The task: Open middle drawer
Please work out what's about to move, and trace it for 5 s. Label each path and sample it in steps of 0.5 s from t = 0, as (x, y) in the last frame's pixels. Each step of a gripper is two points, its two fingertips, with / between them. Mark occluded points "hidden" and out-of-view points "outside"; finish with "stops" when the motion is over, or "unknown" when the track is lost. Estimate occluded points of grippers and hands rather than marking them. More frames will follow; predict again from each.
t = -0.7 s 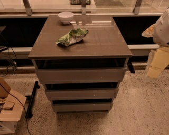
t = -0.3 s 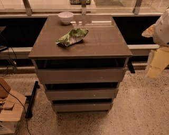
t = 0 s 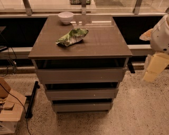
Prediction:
robot gripper: (140, 38)/(144, 84) (136, 48)/(136, 90) (133, 51)/(132, 92) (129, 54)/(128, 94) (122, 62)/(119, 98) (121, 67)/(116, 100) (119, 72)/(114, 102) (116, 76)/(109, 104) (112, 79)/(105, 105) (109, 82)/(102, 106) (107, 84)/(100, 106)

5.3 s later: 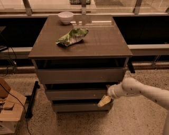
gray drawer: (82, 92) (82, 92) (81, 93) (81, 95) (81, 97) (82, 98) (82, 98) (82, 99) (82, 99) (82, 100) (82, 101)
robot gripper: (106, 86)/(99, 106) (105, 85)/(97, 102) (104, 87)/(97, 101) (103, 89)/(99, 100) (102, 92)/(100, 99) (103, 93)/(100, 104) (103, 93)/(100, 109) (104, 93)/(100, 113) (104, 94)/(100, 113) (105, 94)/(100, 113) (105, 96)/(101, 114)

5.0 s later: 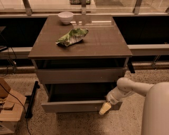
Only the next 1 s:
gray drawer: (82, 101) (82, 104) (82, 105)
robot gripper: (105, 96)/(101, 114) (104, 103)/(102, 113) (103, 106)/(102, 114)

